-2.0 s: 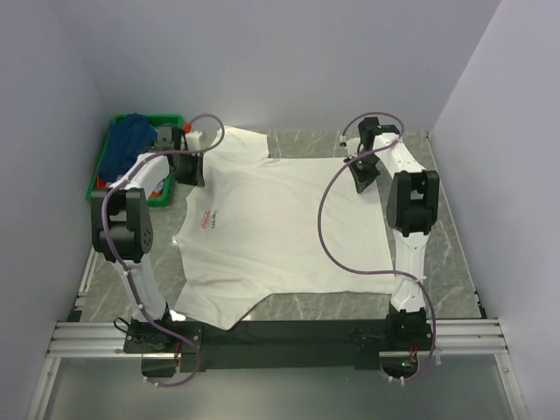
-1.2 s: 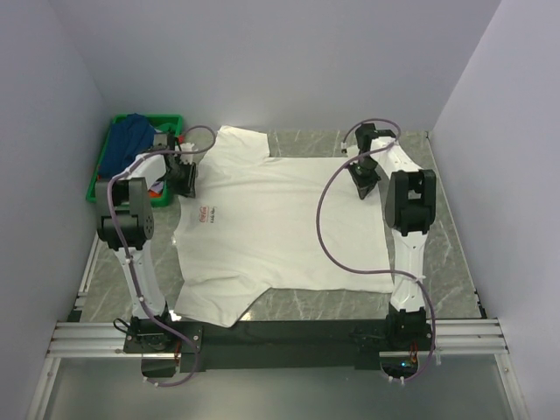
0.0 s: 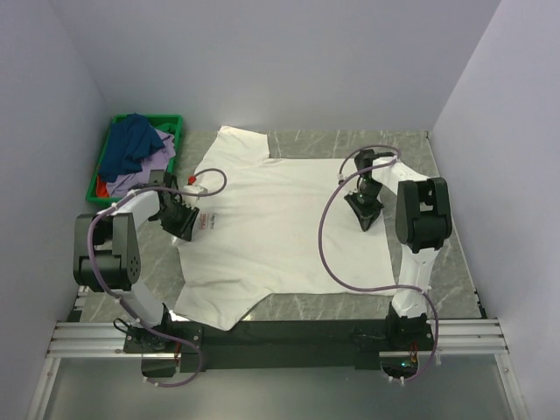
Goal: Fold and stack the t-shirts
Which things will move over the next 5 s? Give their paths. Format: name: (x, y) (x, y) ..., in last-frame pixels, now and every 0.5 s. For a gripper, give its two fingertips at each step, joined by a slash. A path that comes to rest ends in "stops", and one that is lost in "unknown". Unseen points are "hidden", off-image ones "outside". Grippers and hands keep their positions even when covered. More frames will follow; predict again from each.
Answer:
white t-shirt with red logo: (277, 228) (278, 234) (277, 234) (277, 234) (277, 234) (277, 235) (277, 240) (277, 241) (277, 241) (277, 240) (277, 234)
robot's left gripper: (185, 236)/(191, 240) (184, 241)/(191, 246) (192, 153)/(205, 156) (196, 153)/(209, 154) (204, 156)/(217, 159) (207, 182)/(218, 186) (199, 200)/(211, 205) (193, 148)/(208, 151) (200, 160)/(215, 161) (201, 170)/(210, 171) (209, 160)/(209, 160)
robot's right gripper: (364, 230)/(366, 229) (364, 226)/(369, 224) (361, 159)/(376, 155) (363, 157)/(376, 154) (362, 160)/(375, 157) (361, 170)/(373, 166) (364, 181)/(367, 180) (364, 182)/(364, 182) (364, 181)/(364, 181) (364, 180)/(364, 180) (365, 175)/(365, 175)

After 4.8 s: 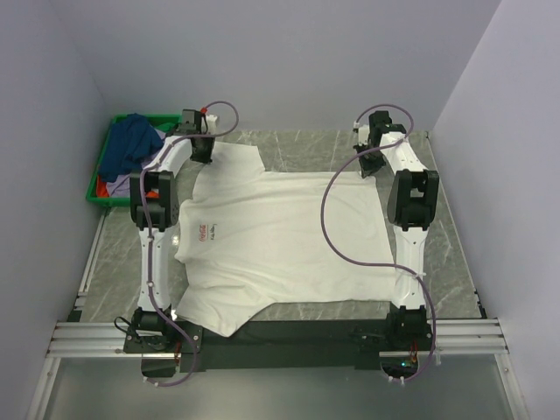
white t-shirt with red logo: (277, 239) (277, 224) (277, 219) (277, 226) (277, 234) stops
robot's left gripper: (209, 163)/(209, 163) (206, 135)/(206, 135) (202, 129)/(202, 129) (195, 145)/(195, 145) (197, 184)/(197, 184) (198, 186)/(198, 186) (199, 186)/(199, 186) (200, 163)/(200, 163) (201, 186)/(201, 186) (193, 160)/(201, 164) (200, 162)/(210, 164)
robot's right gripper: (364, 177)/(364, 177) (370, 161)/(370, 161) (373, 152)/(373, 152) (374, 158)/(374, 158) (370, 182)/(377, 179) (369, 174)/(377, 170) (368, 187)/(369, 186) (372, 169)/(372, 169) (375, 169)/(375, 169) (375, 177)/(381, 172) (371, 189)/(375, 184)

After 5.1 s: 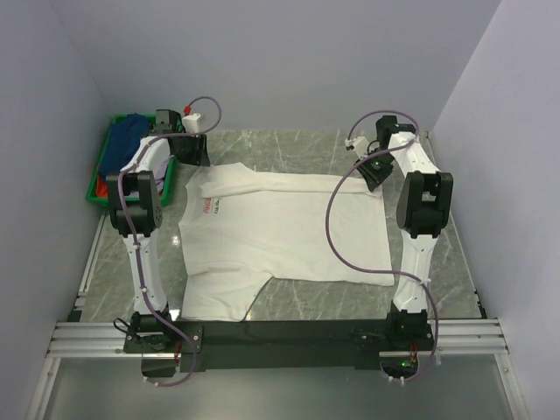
robot's left gripper: (200, 163)/(211, 165) (202, 177)/(209, 178) (203, 174)/(203, 174) (204, 170)/(204, 170) (212, 226)/(213, 229) (219, 174)/(227, 182) (228, 191)/(234, 194) (246, 201)/(246, 201) (237, 208)/(243, 215) (239, 205)/(248, 215) (252, 212)/(260, 222)
robot's right gripper: (371, 191)/(375, 186) (372, 194)/(374, 192) (374, 194)/(374, 194) (373, 199)/(373, 199) (374, 201)/(375, 199) (373, 188)/(375, 185) (372, 201)/(375, 198) (374, 203)/(377, 200) (373, 204)/(378, 198) (366, 207)/(370, 201) (366, 209)/(371, 204)

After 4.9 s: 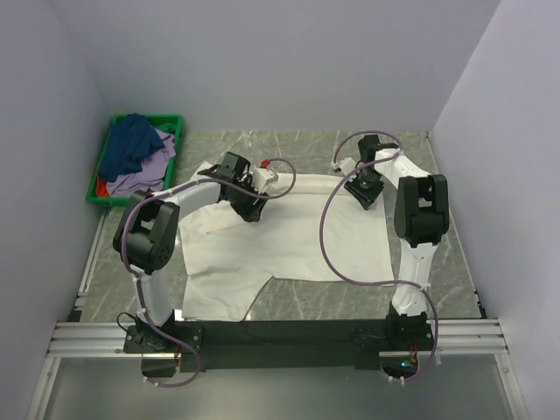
robot's left gripper: (251, 210)/(259, 220) (254, 216)/(257, 218) (255, 212)/(255, 212) (252, 213)/(252, 213) (240, 216)/(240, 216) (232, 216)/(237, 222) (200, 220)/(206, 222) (202, 224)/(207, 225) (206, 224)/(209, 224) (206, 224)/(206, 224) (194, 226)/(194, 226)
robot's right gripper: (366, 209)/(370, 203) (365, 212)/(374, 202) (366, 213)/(372, 205) (371, 207)/(371, 207) (379, 206)/(379, 206) (377, 213)/(382, 207) (365, 203)/(371, 198) (362, 204)/(368, 199) (362, 206)/(368, 202) (364, 206)/(370, 202) (366, 208)/(372, 203)

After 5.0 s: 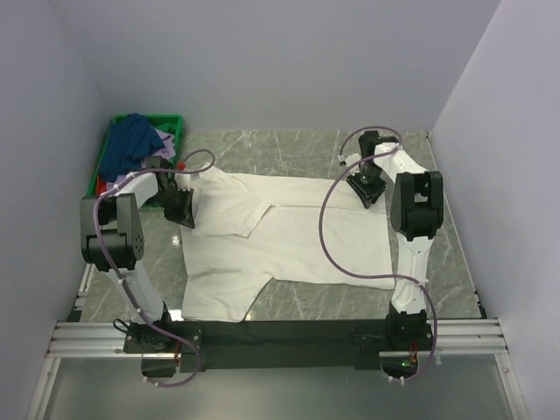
robot's left gripper: (194, 226)/(194, 226) (194, 225)/(194, 225) (196, 239)/(196, 239) (192, 222)/(199, 223) (191, 183)/(201, 182) (197, 188)/(198, 188) (193, 198)/(200, 197) (199, 191)/(199, 191) (191, 200)/(192, 200) (180, 179)/(187, 179) (202, 198)/(204, 198)
robot's right gripper: (366, 208)/(372, 203) (367, 206)/(372, 202) (367, 204)/(372, 200) (366, 200)/(371, 196) (361, 178)/(368, 174) (360, 185)/(365, 182) (362, 186)/(366, 184) (362, 186)/(366, 184) (363, 187)/(366, 184) (364, 184)/(370, 180) (366, 197)/(368, 196)

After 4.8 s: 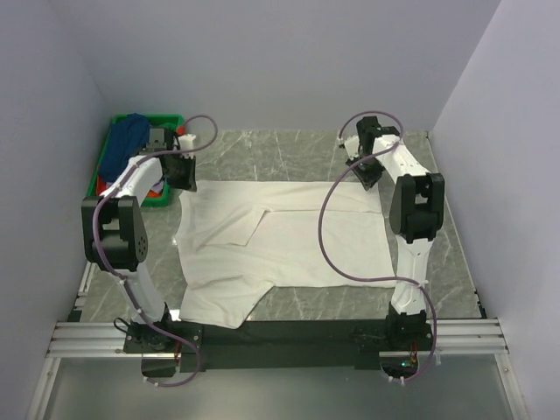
white t-shirt with red logo: (276, 241) (275, 230) (275, 218) (275, 214) (275, 211) stops
robot's left gripper: (195, 189)/(197, 190) (204, 208)/(205, 208) (206, 180)/(209, 180) (199, 177)/(205, 178) (204, 212)/(209, 212) (206, 204)/(213, 205) (199, 218)/(208, 225) (195, 230)/(204, 238) (194, 229)/(203, 237) (194, 229)/(203, 238) (198, 239)/(202, 245)
robot's right gripper: (367, 189)/(369, 188) (367, 198)/(367, 198) (367, 175)/(367, 174) (362, 175)/(365, 173) (357, 207)/(358, 206) (357, 199)/(365, 195) (374, 231)/(380, 224) (375, 236)/(379, 230) (376, 239)/(380, 232) (378, 243)/(381, 238) (381, 240)/(381, 240)

